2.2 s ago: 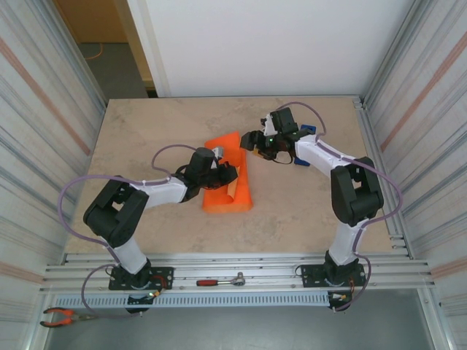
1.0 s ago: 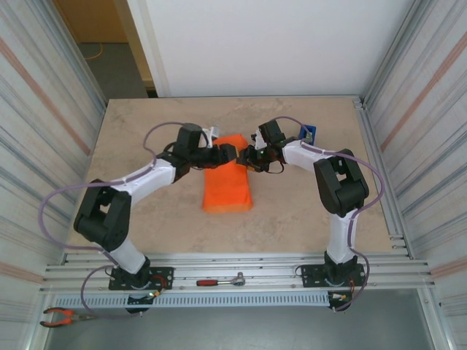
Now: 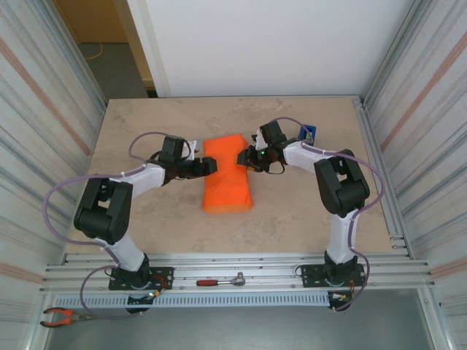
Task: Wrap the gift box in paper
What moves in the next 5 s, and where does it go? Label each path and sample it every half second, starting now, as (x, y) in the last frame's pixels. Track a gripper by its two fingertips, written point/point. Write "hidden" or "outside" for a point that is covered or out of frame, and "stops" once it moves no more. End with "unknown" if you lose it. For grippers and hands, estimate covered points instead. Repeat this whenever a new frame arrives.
robot's right gripper: (237, 164)/(244, 167) (238, 164)/(244, 166) (246, 155)/(257, 162) (303, 131)/(312, 141) (311, 140)/(316, 148) (306, 144)/(309, 150) (306, 146)/(308, 149) (308, 147)/(308, 147) (308, 144)/(308, 144) (306, 153)/(306, 154) (306, 159)/(306, 159)

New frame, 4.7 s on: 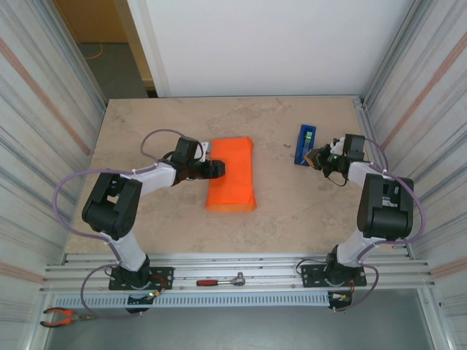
robot's right gripper: (305, 156)/(305, 156) (306, 160)/(306, 160) (297, 168)/(297, 169) (268, 147)/(268, 147) (250, 160)/(250, 160) (250, 163)/(250, 163) (250, 165)/(250, 166) (247, 164)/(251, 165) (248, 163)/(253, 165) (253, 168)/(258, 170) (252, 169)/(257, 172)

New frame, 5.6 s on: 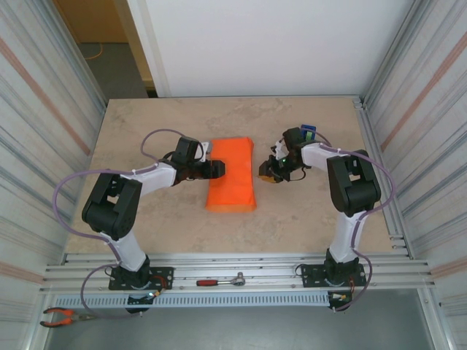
robot's left gripper: (212, 171)/(224, 171) (212, 171)/(224, 171) (212, 171)/(224, 171) (210, 174)/(223, 173) (206, 176)/(219, 173) (205, 173)/(220, 170) (206, 163)/(221, 159) (198, 163)/(213, 159) (201, 175)/(216, 169) (212, 179)/(227, 174) (200, 161)/(216, 152)
robot's right gripper: (258, 176)/(263, 178) (249, 161)/(255, 165) (248, 162)/(252, 165) (260, 155)/(267, 161) (258, 173)/(260, 174) (246, 175)/(248, 176) (258, 171)/(262, 173) (246, 157)/(257, 164) (243, 162)/(252, 168) (249, 154)/(261, 162) (259, 146)/(277, 158)

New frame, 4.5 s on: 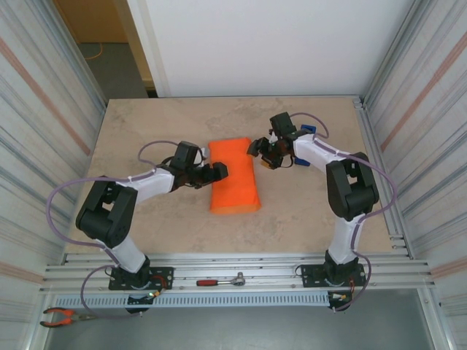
robot's left gripper: (212, 179)/(227, 174) (200, 162)/(216, 153) (206, 154)/(222, 145) (218, 145)/(232, 138) (206, 137)/(221, 129) (205, 192)/(223, 188) (212, 194)/(230, 190) (205, 191)/(223, 186) (214, 200)/(231, 197) (213, 192)/(230, 190) (203, 190)/(223, 189)
robot's right gripper: (249, 154)/(261, 162) (259, 146)/(277, 158) (242, 139)/(257, 151) (238, 138)/(248, 147) (250, 132)/(266, 145) (249, 182)/(270, 189) (237, 195)/(255, 200) (249, 187)/(268, 195) (244, 194)/(255, 199) (246, 187)/(264, 195) (246, 188)/(264, 196)

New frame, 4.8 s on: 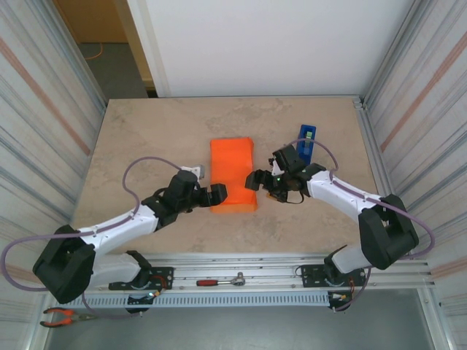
robot's left gripper: (205, 192)/(225, 190) (202, 195)/(222, 195) (203, 192)/(223, 193) (203, 198)/(224, 200) (206, 196)/(226, 198) (207, 193)/(228, 196) (209, 193)/(225, 194) (216, 195)/(221, 196) (216, 196)/(220, 196) (217, 196)/(222, 197) (214, 194)/(225, 195)
robot's right gripper: (247, 186)/(266, 194) (247, 193)/(264, 200) (247, 193)/(265, 199) (249, 194)/(264, 199) (249, 194)/(262, 197) (252, 196)/(260, 198) (251, 196)/(258, 197) (249, 197)/(259, 199) (247, 189)/(256, 191) (253, 193)/(253, 193) (253, 193)/(253, 193)

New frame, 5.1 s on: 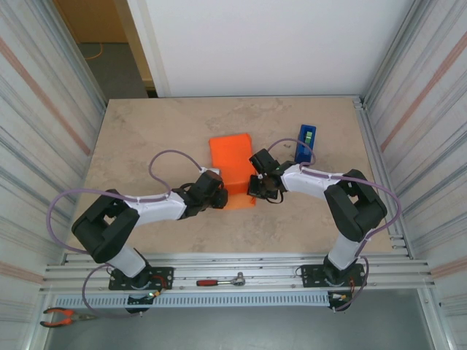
robot's left gripper: (215, 194)/(224, 195) (217, 197)/(221, 197) (216, 197)/(224, 197) (216, 178)/(218, 178) (224, 180)/(225, 180) (223, 178)/(228, 180) (218, 170)/(227, 175) (211, 184)/(219, 188) (216, 184)/(221, 186) (218, 191)/(220, 191) (220, 192)/(220, 192)
robot's right gripper: (253, 193)/(254, 193) (247, 189)/(261, 192) (250, 193)/(263, 196) (250, 192)/(262, 195) (250, 193)/(262, 195) (248, 191)/(262, 194) (248, 191)/(262, 194) (249, 192)/(262, 195) (249, 192)/(263, 195) (250, 189)/(265, 193) (250, 188)/(262, 191)

